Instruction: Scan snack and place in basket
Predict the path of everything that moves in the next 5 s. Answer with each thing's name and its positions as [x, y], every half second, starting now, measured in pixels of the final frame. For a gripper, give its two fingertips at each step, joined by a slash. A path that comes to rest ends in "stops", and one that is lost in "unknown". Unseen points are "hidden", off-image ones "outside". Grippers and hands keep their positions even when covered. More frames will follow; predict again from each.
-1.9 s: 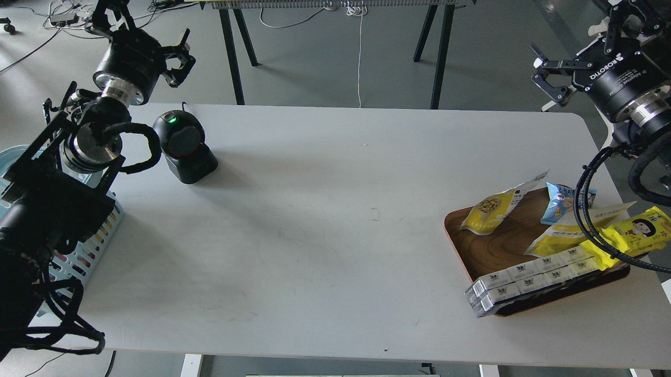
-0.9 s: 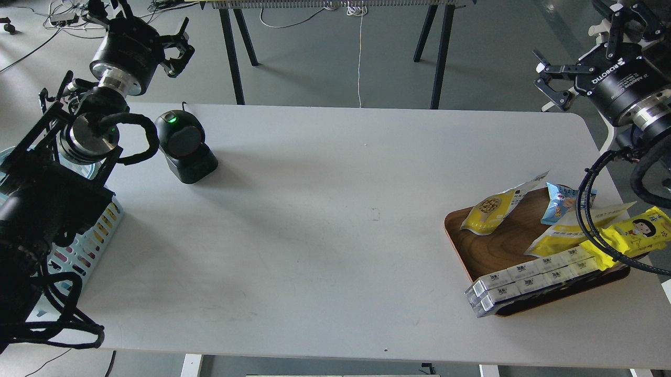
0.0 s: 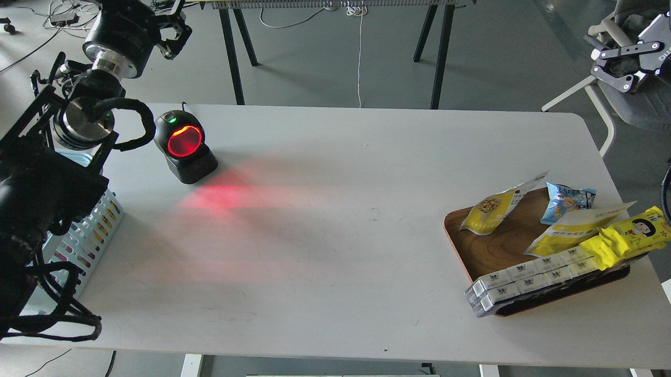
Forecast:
yellow and white snack pouch: [501, 205] [501, 205] [501, 205] [501, 205] [501, 205] [501, 205] [500, 206] [500, 207] [501, 199] [487, 170] [403, 144]
robot's left gripper: outside/[190, 7] outside/[188, 7] outside/[170, 4] outside/[162, 9] outside/[169, 7] outside/[170, 9] outside/[170, 8] outside/[169, 10] outside/[171, 11] outside/[178, 16] outside/[179, 19]
robot's right gripper: outside/[587, 34] outside/[523, 31] outside/[502, 15] [503, 84]/[539, 132] [532, 138]/[561, 185] [498, 165]/[516, 211] [508, 183]/[512, 197] [508, 193]/[509, 195] [515, 180]/[515, 180] [504, 143]/[504, 143] [412, 115]/[412, 115]

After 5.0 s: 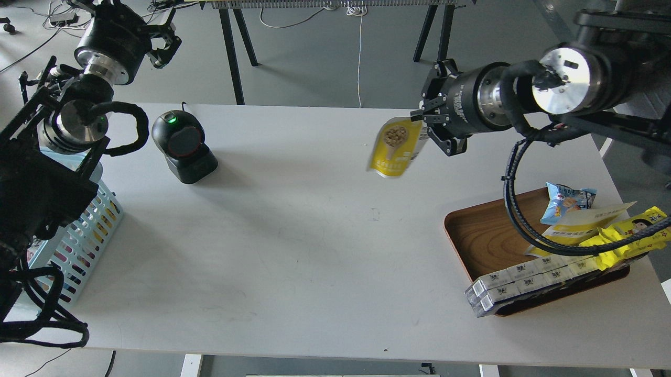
yellow and white snack pouch: [401, 143] [338, 169] [331, 181] [332, 183] [332, 183] [332, 183] [332, 183] [332, 183] [332, 182] [332, 180] [328, 168]
robot's left gripper: outside/[179, 20] outside/[179, 21] outside/[179, 19] outside/[165, 16] outside outside [202, 62]/[162, 51] [332, 167]/[306, 119] [351, 177]/[330, 147] [321, 159]/[321, 159] [314, 161]/[314, 161]
robot's right gripper: [409, 115]/[409, 116] [342, 152]/[342, 153] [341, 144]/[347, 188] [330, 88]/[333, 140] outside/[444, 33] outside/[541, 28] [601, 23]/[552, 66] [597, 29]/[550, 71] stops

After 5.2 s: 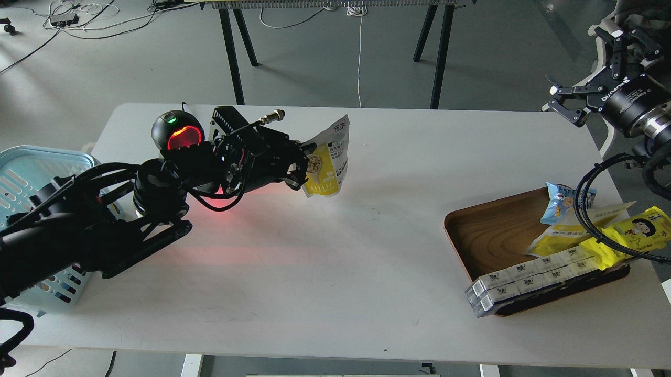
yellow and white snack pouch: [325, 158] [328, 132] [326, 129] [331, 122] [321, 115] [288, 120] [249, 130] [221, 145] [258, 135] [246, 133] [174, 98]
robot's left gripper: [307, 146]/[307, 145] [306, 120]/[306, 119] [303, 113]/[303, 113] [307, 107]/[307, 107] [295, 95]/[295, 94] [260, 92]/[260, 92] [222, 113]/[222, 112] [194, 132]/[194, 132] [233, 123]/[233, 123] [234, 135]/[234, 135] [139, 88]/[139, 88]
robot's right gripper: [594, 32]/[547, 74] [596, 28]/[549, 70] [595, 24]/[548, 66] [596, 24]/[548, 66] [594, 25]/[546, 67] [588, 28]/[542, 70] [579, 36]/[535, 78] [576, 38]/[533, 80] [572, 42]/[530, 84] stops

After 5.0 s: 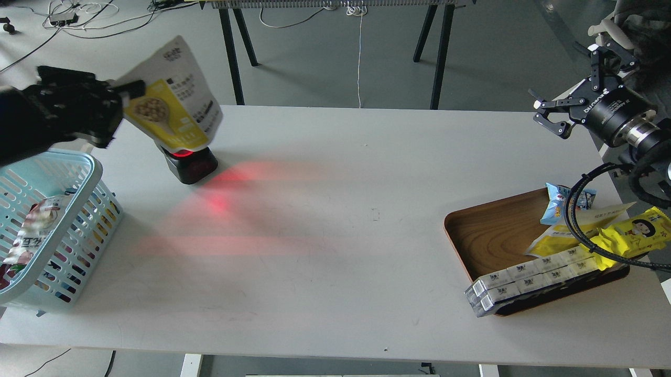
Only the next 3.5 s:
yellow and white snack pouch: [172, 97] [33, 96] [3, 174] [5, 223] [13, 252] stops
robot's left gripper: [131, 85]/[131, 85] outside outside outside outside outside outside outside/[189, 34]
robot's right gripper: [571, 47]/[530, 89] [566, 45]/[525, 87] [565, 48]/[524, 89] [565, 48]/[524, 89] [565, 49]/[525, 90] [563, 43]/[522, 85] [559, 20]/[515, 64] [551, 37]/[507, 78]

